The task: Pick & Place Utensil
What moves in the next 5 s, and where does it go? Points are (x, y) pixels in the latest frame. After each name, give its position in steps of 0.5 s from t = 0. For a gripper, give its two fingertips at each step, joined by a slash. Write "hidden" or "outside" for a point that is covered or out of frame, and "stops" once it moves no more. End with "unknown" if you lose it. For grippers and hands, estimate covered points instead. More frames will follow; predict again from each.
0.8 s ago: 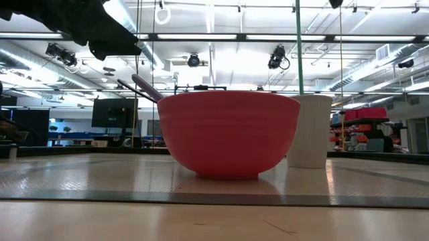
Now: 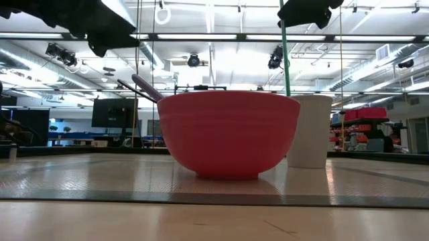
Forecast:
green utensil: (286, 64) (297, 85) (304, 93) (312, 101) (315, 104) stops
robot's left gripper: (140, 44)/(136, 32) (134, 32)/(130, 20) (132, 36)/(131, 25) (125, 37)/(124, 27) (116, 48)/(116, 40) (106, 56)/(106, 48) (107, 61)/(106, 53) (106, 50)/(106, 50) (98, 31)/(98, 31) (104, 46)/(104, 46) (107, 52)/(107, 52)
robot's right gripper: (277, 17)/(278, 26) (282, 23)/(283, 33) (294, 13)/(300, 21) (293, 3)/(292, 18) outside (355, 9)/(355, 9) (344, 48)/(344, 48) (343, 51)/(342, 52) (341, 57)/(340, 58) stops

